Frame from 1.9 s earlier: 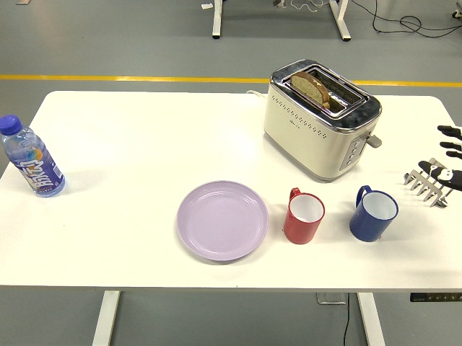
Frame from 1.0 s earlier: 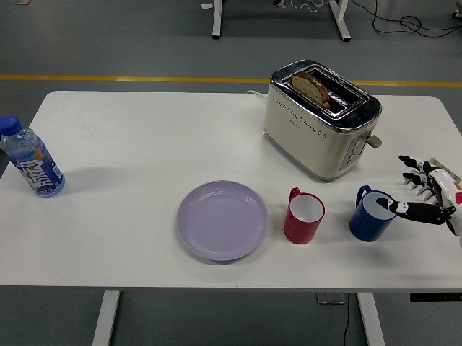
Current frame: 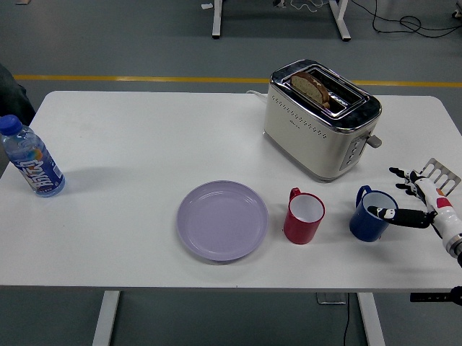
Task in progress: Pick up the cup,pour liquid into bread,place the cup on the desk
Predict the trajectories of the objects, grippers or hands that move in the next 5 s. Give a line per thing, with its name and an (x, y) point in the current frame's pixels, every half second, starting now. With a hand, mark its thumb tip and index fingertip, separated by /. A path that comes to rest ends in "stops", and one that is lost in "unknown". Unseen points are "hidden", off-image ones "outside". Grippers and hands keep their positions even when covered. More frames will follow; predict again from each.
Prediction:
slice of bread: (309, 97) (309, 97) (309, 97) (270, 55) (225, 208) (220, 217) (219, 220) stops
robot hand: (369, 209)/(391, 169) (366, 213)/(387, 174) (364, 216)/(385, 179) (362, 216)/(386, 180) (362, 216)/(386, 180) (361, 216)/(386, 181) (359, 217)/(384, 182) (358, 217)/(383, 183) (357, 216)/(382, 183) (356, 214)/(380, 185) (356, 210)/(380, 185)
human hand on the left: outside (111, 1)/(112, 6) (311, 62)/(300, 81) (227, 57)/(231, 72) (195, 192)/(197, 186) (186, 190)/(178, 196) (153, 118)/(148, 124) (134, 76)/(131, 81) outside outside outside

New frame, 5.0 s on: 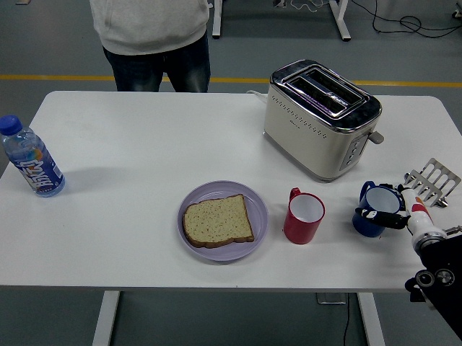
blue mug: (376, 211) (378, 210) (379, 209) (381, 208) (389, 200) (400, 183) (400, 163) (383, 151) (360, 136) (335, 129) (312, 125)
robot hand: (356, 210)/(380, 185) (358, 208)/(380, 186) (360, 207)/(382, 186) (361, 205)/(384, 185) (369, 198)/(393, 178) (379, 182)/(405, 160) (380, 165)/(406, 138) (362, 156)/(388, 125) (338, 144)/(364, 106) (312, 141)/(335, 99) (292, 140)/(308, 96)

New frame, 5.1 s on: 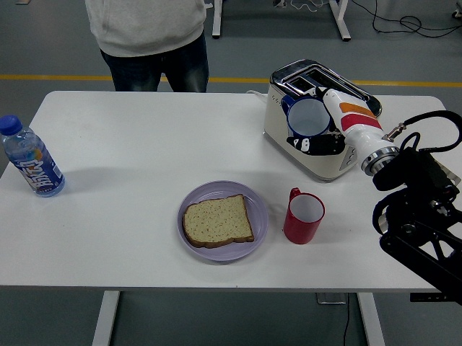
blue mug: (308, 125) (291, 127) (283, 128) (274, 128) (268, 129) (267, 128) (269, 125) (269, 121) (282, 119) (316, 125) (357, 130)
robot hand: (288, 140)/(302, 96) (273, 146)/(281, 101) (268, 148)/(269, 103) (261, 147)/(257, 104) (257, 148)/(249, 106) (257, 146)/(246, 105) (260, 143)/(249, 102) (259, 139)/(248, 97) (266, 136)/(263, 92) (299, 141)/(307, 95) (341, 145)/(352, 99)

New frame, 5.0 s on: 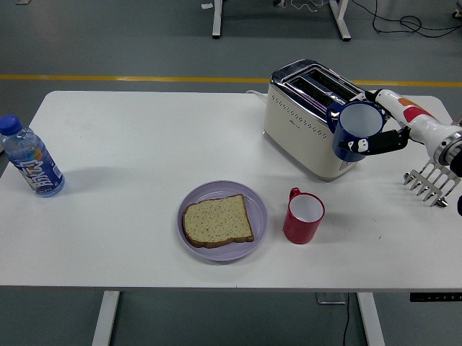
blue mug: (357, 130) (382, 151) (405, 171) (412, 177) (419, 184) (423, 191) (421, 197) (419, 201) (417, 205) (416, 208) (415, 211)
robot hand: (341, 145)/(352, 99) (365, 160)/(378, 120) (388, 176)/(404, 142) (396, 181)/(414, 150) (401, 187)/(422, 157) (404, 194)/(427, 165) (403, 200)/(426, 172) (401, 203)/(426, 177) (398, 207)/(424, 180) (397, 211)/(422, 184) (397, 214)/(421, 186)

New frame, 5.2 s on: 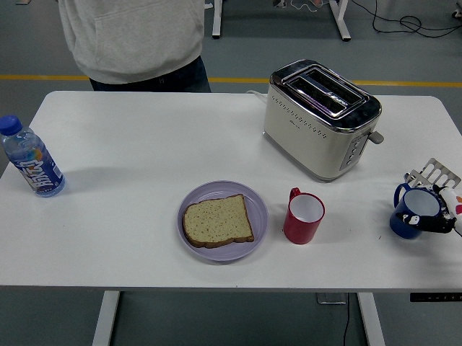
blue mug: (415, 213) (415, 213) (414, 213) (413, 213) (412, 214) (410, 213) (403, 213) (394, 213) (393, 206) (400, 195) (393, 197)
robot hand: (397, 215)/(421, 187) (396, 215)/(420, 187) (396, 215)/(419, 188) (395, 216)/(418, 189) (394, 217)/(417, 190) (392, 217)/(414, 189) (385, 218)/(407, 188) (376, 218)/(398, 188) (375, 212)/(396, 181) (381, 203)/(402, 170) (374, 206)/(394, 172)
human hand on the right: outside (363, 84)/(369, 98) (323, 80)/(330, 86) (307, 82)/(313, 89) (306, 84)/(312, 91) (304, 84)/(310, 91) (303, 84)/(309, 92) (301, 85)/(306, 92) (298, 84)/(304, 91) (298, 83)/(304, 90) (302, 83)/(308, 91)

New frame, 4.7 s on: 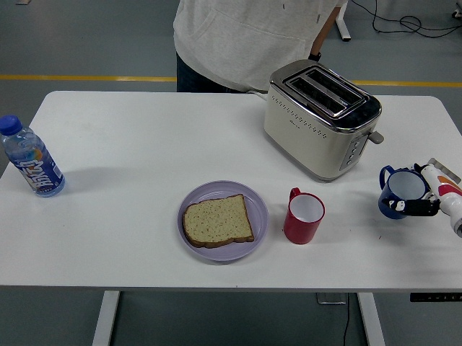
blue mug: (403, 193) (387, 200) (383, 210) (376, 214) (375, 213) (375, 213) (374, 213) (373, 213) (373, 214) stops
robot hand: (383, 201)/(404, 168) (368, 209)/(387, 174) (365, 219)/(382, 184) (359, 223)/(374, 188) (357, 222)/(373, 187) (358, 221)/(374, 187) (357, 222)/(373, 188) (355, 222)/(371, 188) (355, 223)/(370, 189) stops
human hand on the left: outside outside outside outside outside outside (191, 69)/(186, 74) (255, 99)/(250, 117) outside outside outside
human hand on the right: (299, 83)/(305, 90) (304, 84)/(310, 91) (293, 72)/(299, 79) (291, 71)/(297, 79) (296, 77)/(302, 85) (300, 78)/(306, 85) (310, 73)/(315, 80) (316, 71)/(321, 78) (317, 75)/(323, 82) (311, 72)/(317, 80) (307, 70)/(313, 77)

